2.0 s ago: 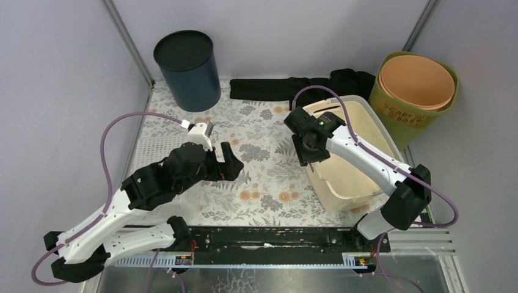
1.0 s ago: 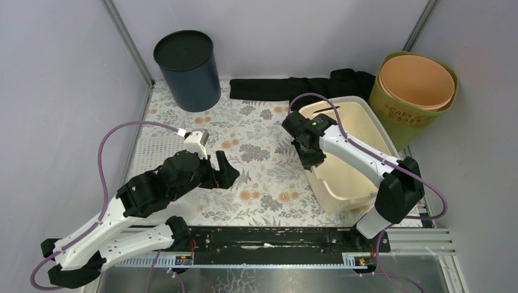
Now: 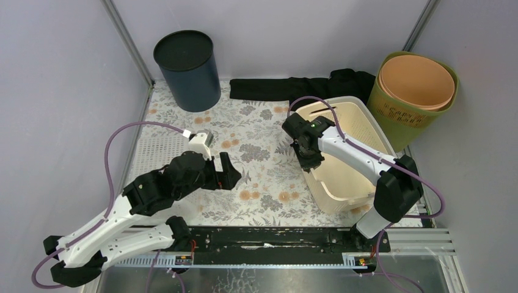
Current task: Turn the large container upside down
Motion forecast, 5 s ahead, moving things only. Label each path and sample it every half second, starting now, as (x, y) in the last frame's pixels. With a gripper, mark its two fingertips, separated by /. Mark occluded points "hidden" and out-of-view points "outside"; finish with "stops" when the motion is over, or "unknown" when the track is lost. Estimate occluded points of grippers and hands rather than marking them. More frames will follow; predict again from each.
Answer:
large cream perforated basket: (346, 155) (346, 155) (346, 155) (340, 154) (331, 152) (322, 148) (305, 144) (282, 145) (268, 155) (261, 160) (261, 161)
robot's right gripper: (309, 171)/(312, 170) (309, 171)/(311, 170) (308, 171)/(311, 170) (306, 168)/(309, 167) (300, 162)/(303, 161) (294, 159)/(297, 158) (285, 153)/(287, 152) (269, 145)/(271, 145) (255, 147)/(257, 148) (254, 145)/(255, 147) (262, 144)/(262, 145)

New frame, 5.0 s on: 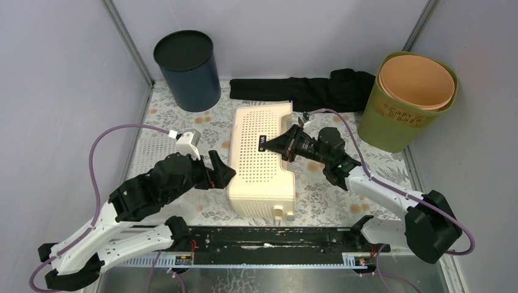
large cream perforated basket: (261, 161) (261, 161) (261, 161) (261, 161) (260, 161) (261, 161) (261, 161) (260, 160) (251, 155) (231, 132) (214, 118)
robot's left gripper: (214, 171)/(237, 173) (215, 171)/(237, 173) (215, 171)/(238, 173) (214, 171)/(237, 173) (214, 172)/(236, 173) (214, 172)/(236, 173) (214, 172)/(237, 173) (216, 172)/(238, 173) (202, 156)/(223, 157) (191, 153)/(209, 154) (192, 154)/(212, 155)
robot's right gripper: (262, 144)/(262, 146) (262, 144)/(262, 146) (261, 142)/(262, 148) (260, 142)/(261, 148) (256, 146)/(259, 152) (256, 153)/(259, 158) (258, 162)/(259, 164) (257, 162)/(257, 162) (250, 148)/(250, 149) (234, 122)/(234, 123) (217, 111)/(217, 112)

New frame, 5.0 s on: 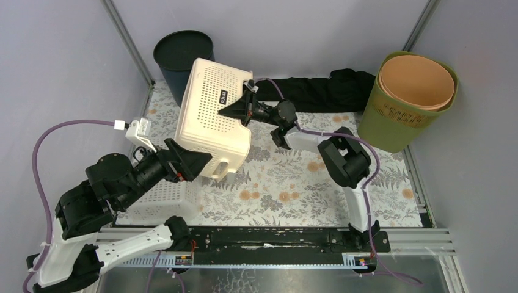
large cream perforated basket: (214, 118) (219, 126) (226, 130) (232, 130) (236, 131) (236, 132) (238, 133) (242, 135) (246, 137) stops
robot's left gripper: (192, 154)/(212, 155) (195, 155)/(215, 156) (196, 155)/(216, 156) (197, 155)/(218, 156) (199, 156)/(220, 157) (199, 157)/(220, 158) (200, 158)/(222, 159) (201, 159)/(223, 160) (203, 159)/(224, 161) (205, 160)/(227, 161) (207, 161)/(229, 162)
robot's right gripper: (218, 111)/(217, 112) (223, 125)/(223, 125) (234, 132)/(233, 132) (241, 133)/(238, 141) (252, 139)/(249, 147) (257, 142)/(255, 150) (263, 145)/(262, 152) (272, 147)/(271, 154) (280, 153)/(280, 159) (283, 157)/(283, 157) (285, 156)/(285, 156)

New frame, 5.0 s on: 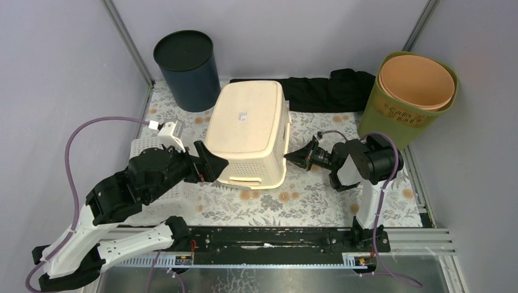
large cream perforated basket: (248, 134) (251, 130) (255, 130) (260, 126) (270, 118) (283, 105) (288, 94) (281, 82) (275, 80) stops
black cloth: (312, 90) (312, 90) (312, 90) (312, 90) (313, 90) (317, 90) (329, 89) (340, 89) stops
robot's left gripper: (207, 161)/(229, 162) (211, 163)/(233, 165) (232, 169)/(255, 171) (235, 161)/(257, 159) (237, 159)/(257, 154) (240, 141)/(260, 134) (239, 123)/(257, 114) (237, 111)/(254, 102) (224, 96)/(242, 86) (202, 81)/(222, 72) (193, 125)/(214, 116)
robot's right gripper: (285, 156)/(285, 156) (287, 151)/(287, 151) (291, 150)/(291, 150) (292, 152)/(292, 152) (294, 151)/(294, 151) (293, 143)/(293, 143) (286, 130)/(286, 131) (267, 119)/(267, 120) (261, 120)/(262, 127) (269, 117)/(274, 128) (268, 148)/(279, 151)

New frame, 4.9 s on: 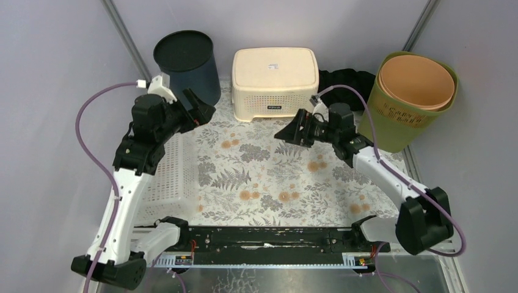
white perforated tray: (160, 180) (160, 180) (160, 180) (160, 180) (160, 179) (160, 178) (163, 165) (166, 154) stops
robot's left gripper: (194, 115)/(215, 107) (179, 157)/(200, 144) (171, 195)/(190, 175) (170, 197)/(187, 177) (164, 190)/(180, 170) (166, 182)/(184, 165) (171, 164)/(191, 150) (179, 148)/(198, 134) (182, 127)/(202, 114) (224, 139)/(245, 134) (228, 149)/(250, 146)
robot's right gripper: (274, 136)/(285, 140) (238, 191)/(249, 191) (225, 186)/(235, 188) (224, 185)/(233, 186) (228, 186)/(236, 188) (228, 185)/(236, 187) (229, 184)/(238, 187) (230, 185)/(238, 187) (238, 166)/(251, 165) (318, 78)/(340, 82) (367, 67)/(389, 77)

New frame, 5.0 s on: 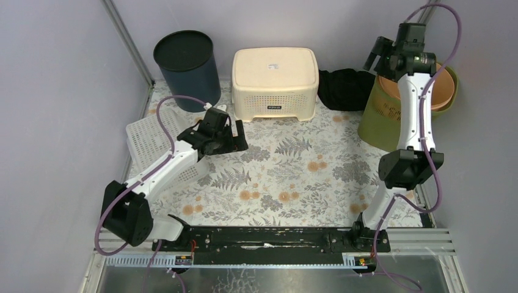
olive green bin: (407, 103) (407, 103) (407, 103) (403, 110) (375, 128) (352, 134) (351, 124) (352, 119) stops
orange bucket: (414, 87) (414, 87) (414, 87) (411, 96) (385, 116) (357, 121) (355, 109) (356, 103) stops
black cloth: (344, 89) (344, 89) (344, 89) (346, 90) (357, 91) (369, 97) stops
robot's right gripper: (368, 67)/(390, 77) (372, 70)/(393, 80) (372, 78)/(380, 82) (374, 85)/(377, 86) (341, 115)/(345, 115) (313, 125)/(317, 125) (315, 114)/(319, 113) (314, 105)/(329, 102) (321, 95)/(332, 93) (325, 107)/(335, 105) (326, 113)/(334, 111)

